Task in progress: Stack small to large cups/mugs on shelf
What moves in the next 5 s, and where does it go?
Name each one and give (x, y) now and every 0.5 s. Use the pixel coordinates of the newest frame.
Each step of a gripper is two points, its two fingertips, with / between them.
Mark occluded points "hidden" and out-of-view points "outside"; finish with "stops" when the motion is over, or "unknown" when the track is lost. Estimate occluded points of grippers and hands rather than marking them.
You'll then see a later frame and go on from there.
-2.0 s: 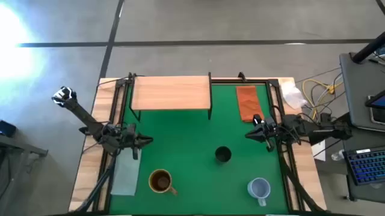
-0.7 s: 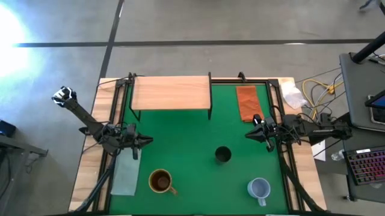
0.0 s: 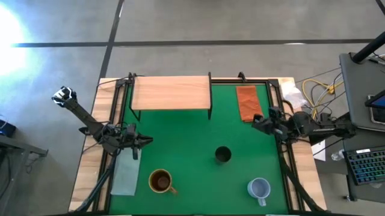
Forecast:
black cup: (223, 154) (223, 154) (223, 154) (223, 154) hidden hidden hidden hidden (196, 134) (192, 96) (197, 92)
robot's right gripper: (250, 125)/(249, 125) (246, 105)/(246, 105) (225, 115)/(226, 114) (231, 143)/(236, 137) (222, 155)/(228, 149) (219, 155)/(223, 151) (221, 156)/(227, 149) (225, 152)/(228, 150) (207, 136)/(207, 136) (201, 85)/(201, 85) (202, 82)/(202, 82)

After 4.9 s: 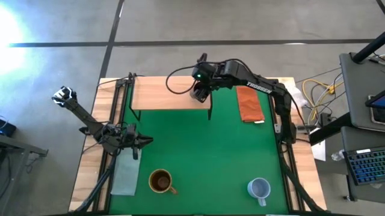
robot's left gripper: (153, 139)/(154, 140) (153, 137)/(153, 138) (146, 111)/(147, 112) (176, 102)/(176, 103) (184, 84)/(185, 85) (186, 87)/(186, 88) (185, 87)/(186, 88) (168, 102)/(168, 102) (158, 143)/(158, 144) (151, 184)/(151, 185) (144, 193)/(144, 194)
robot's right gripper: (203, 84)/(203, 84) (203, 80)/(203, 80) (204, 81)/(204, 81) (202, 84)/(202, 84) (201, 82)/(201, 82) (196, 83)/(196, 83) (193, 80)/(196, 77) (208, 76)/(212, 72) (221, 123)/(222, 120) (195, 151)/(195, 151) (170, 168)/(170, 167)

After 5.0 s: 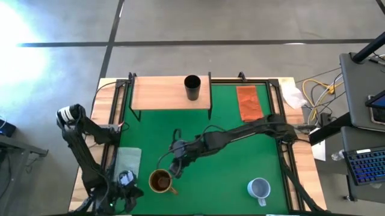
robot's left gripper: (144, 193)/(144, 194) (151, 184)/(152, 184) (154, 175)/(154, 176) (155, 165)/(156, 165) (148, 171)/(149, 172) (149, 185)/(149, 186) (154, 174)/(154, 175) (149, 173)/(150, 174) (154, 184)/(154, 185) (161, 195)/(161, 196) (163, 191)/(164, 192)
robot's right gripper: (170, 168)/(170, 167) (172, 172)/(172, 171) (174, 179)/(174, 179) (170, 183)/(170, 183) (174, 181)/(175, 179) (170, 174)/(174, 170) (174, 176)/(178, 171) (177, 176)/(181, 171) (174, 172)/(179, 168) (173, 166)/(177, 162) (174, 170)/(178, 165)

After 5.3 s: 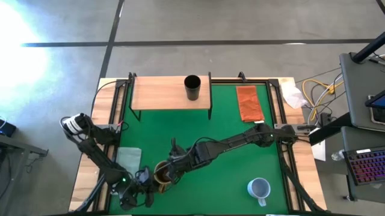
brown mug: (164, 174) (167, 171) (167, 172) (167, 170) (167, 170) (164, 167) (165, 166) (166, 164) stops
robot's left gripper: (164, 185)/(165, 186) (168, 183)/(168, 184) (158, 183)/(158, 184) (155, 176)/(155, 177) (161, 182)/(161, 183) (165, 184)/(165, 185) (157, 177)/(157, 178) (158, 169)/(158, 170) (158, 170)/(158, 171) (159, 166)/(159, 167) (156, 167)/(156, 168)
robot's right gripper: (174, 170)/(179, 166) (177, 168)/(181, 164) (180, 169)/(185, 165) (184, 169)/(189, 165) (178, 175)/(183, 172) (176, 165)/(181, 161) (178, 164)/(183, 160) (173, 164)/(178, 160) (173, 163)/(177, 160) (172, 160)/(176, 156) (171, 157)/(176, 153)

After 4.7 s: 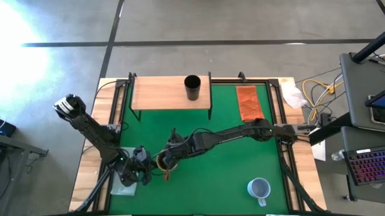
brown mug: (167, 163) (167, 162) (167, 162) (167, 162) (167, 162) (167, 162) (167, 163) (166, 164) (166, 165) (166, 143) (168, 114)
robot's left gripper: (159, 165)/(159, 166) (155, 165)/(155, 166) (159, 160)/(158, 161) (156, 133)/(156, 133) (151, 145)/(153, 146) (155, 149)/(161, 153) (156, 157)/(162, 161) (158, 158)/(162, 162) (160, 158)/(162, 160) (157, 142)/(158, 142) (154, 94)/(154, 95)
robot's right gripper: (171, 157)/(176, 153) (172, 157)/(177, 153) (179, 144)/(183, 139) (204, 122)/(210, 119) (211, 123)/(217, 120) (211, 122)/(217, 118) (211, 120)/(217, 116) (211, 120)/(217, 116) (211, 120)/(217, 116) (219, 111)/(225, 108) (233, 110)/(239, 108)

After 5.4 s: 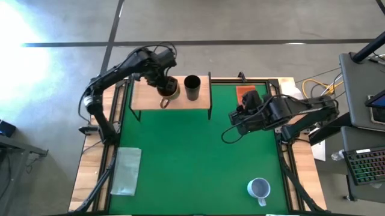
light blue mug: (259, 190) (259, 190) (259, 190) (259, 190) (259, 190) (259, 190) (259, 190) (259, 190) (259, 190) (252, 187) (242, 184)
robot's left gripper: (160, 85)/(160, 86) (158, 84)/(159, 84) (157, 87)/(158, 87) (157, 88)/(160, 88) (155, 87)/(159, 87) (152, 90)/(156, 91) (161, 131)/(162, 135) (156, 139)/(156, 144) (159, 142)/(158, 146) (161, 143)/(160, 147) (158, 138)/(159, 142)
robot's right gripper: (237, 105)/(243, 102) (244, 100)/(250, 98) (245, 100)/(250, 98) (245, 99)/(251, 96) (245, 99)/(251, 96) (237, 116)/(240, 111) (248, 145)/(251, 142) (266, 178)/(271, 177) (266, 189)/(273, 187) (262, 188)/(269, 185) (254, 182)/(254, 182)

